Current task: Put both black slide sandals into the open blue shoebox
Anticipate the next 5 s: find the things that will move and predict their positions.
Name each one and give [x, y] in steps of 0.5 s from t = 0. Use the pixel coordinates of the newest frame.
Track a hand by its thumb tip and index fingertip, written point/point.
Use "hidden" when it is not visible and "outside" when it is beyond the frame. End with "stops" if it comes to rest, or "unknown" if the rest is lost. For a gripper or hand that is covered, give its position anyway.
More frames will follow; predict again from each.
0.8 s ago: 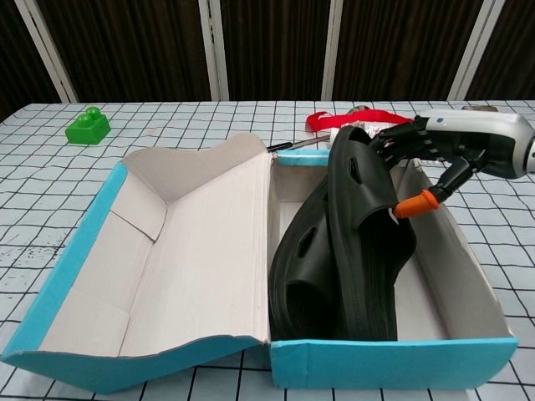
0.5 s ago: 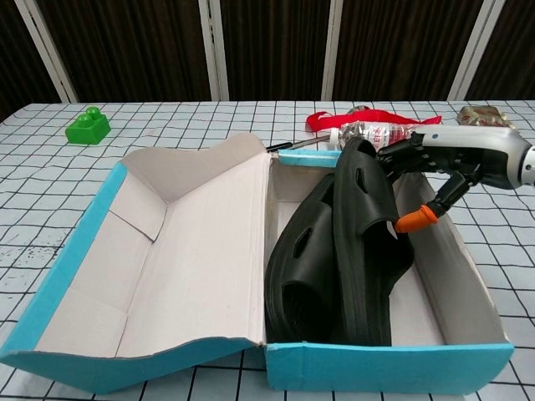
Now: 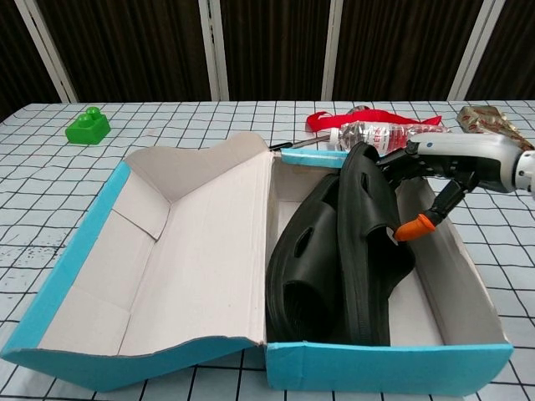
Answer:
black slide sandal: [370, 252] [367, 255] [381, 274] [386, 279] [386, 289] [389, 293] [390, 281] [397, 280] [399, 271] [399, 275] [399, 277]
black slide sandal: [309, 268] [302, 269] [307, 283] [309, 287] [311, 293] [312, 296] [308, 291] [308, 287] [303, 276] stops
open blue shoebox: [262, 267] [257, 268] [259, 286] [260, 290] [261, 297] [261, 300] [256, 297] [256, 291] [251, 276] [254, 273] [255, 272]
five-fingered robot hand: [396, 236]/[369, 171] [388, 243]/[364, 178] [393, 261]/[369, 192] [394, 265]/[369, 196] [385, 276]/[363, 208] [388, 278]/[365, 210] [391, 263]/[363, 198] [407, 256]/[367, 191] [416, 231]/[365, 176] [417, 206]/[360, 155] [476, 153]/[422, 94]

